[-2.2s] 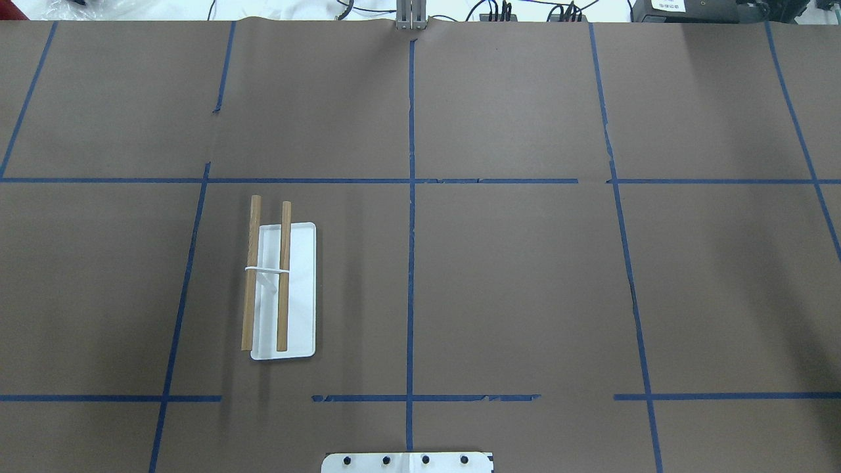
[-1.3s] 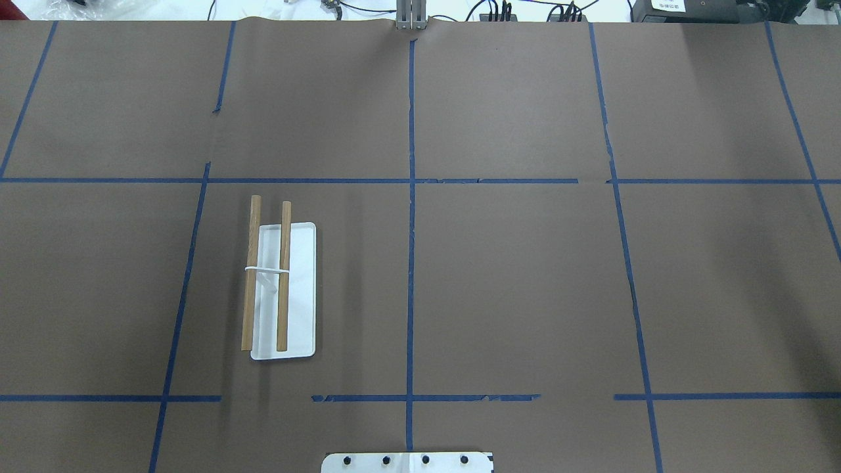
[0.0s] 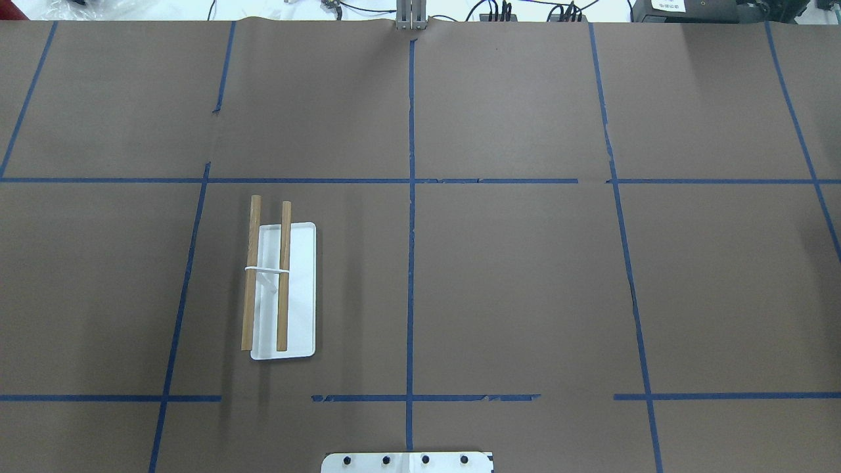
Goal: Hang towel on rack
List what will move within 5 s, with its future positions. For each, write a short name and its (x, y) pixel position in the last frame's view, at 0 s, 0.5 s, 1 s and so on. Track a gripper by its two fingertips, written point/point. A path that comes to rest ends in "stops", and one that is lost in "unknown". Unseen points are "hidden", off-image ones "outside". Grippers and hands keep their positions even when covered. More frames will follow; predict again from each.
purple towel: hidden hidden hidden hidden (758, 215) (645, 212) (534, 244) (477, 241) (446, 227) (436, 219) (425, 211)
robot's left gripper: outside outside outside outside outside outside/(22, 114) (123, 118)/(165, 98) (251, 176)/(295, 140) (361, 206)/(393, 161) (378, 216)/(407, 173) (375, 218)/(402, 179)
robot's right gripper: outside outside outside outside outside (677, 175)/(678, 176) (548, 196)/(549, 197) (489, 193)/(491, 193) (444, 174)/(446, 175) (430, 169)/(431, 170) (428, 158)/(430, 159)

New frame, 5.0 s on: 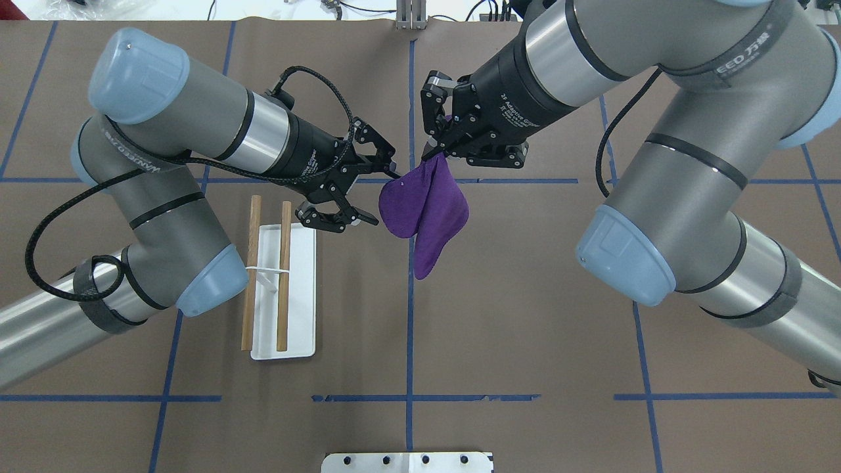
purple towel: (424, 210) (429, 203) (432, 197) (431, 198) (418, 222) (373, 252) (299, 246) (277, 247) (283, 250) stops
robot's left gripper: (375, 218)/(402, 180) (376, 217)/(399, 183) (383, 212)/(397, 191) (390, 204)/(390, 203) (384, 204)/(384, 203) (341, 205)/(341, 205) (217, 203)/(218, 202) (144, 231)/(144, 230) (135, 233)/(136, 232) (98, 244)/(118, 225) (38, 211)/(72, 189)
robot's right gripper: (429, 157)/(430, 158) (435, 143)/(436, 144) (436, 140)/(438, 141) (434, 139)/(436, 140) (432, 134)/(456, 151) (500, 137)/(551, 178) (569, 131)/(615, 174) (594, 126)/(639, 171) (609, 127)/(654, 173) (632, 138)/(677, 179) (723, 164)/(774, 186)

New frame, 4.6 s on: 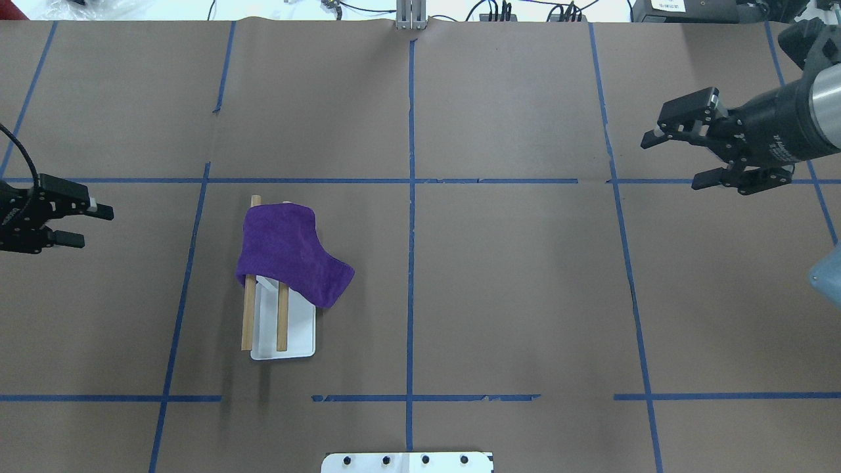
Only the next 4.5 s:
robot's left gripper: (84, 240)/(110, 217) (21, 201)/(56, 184) outside outside outside outside outside outside outside outside
robot's right gripper: (646, 143)/(693, 180) (748, 174)/(800, 192) outside outside outside outside stops

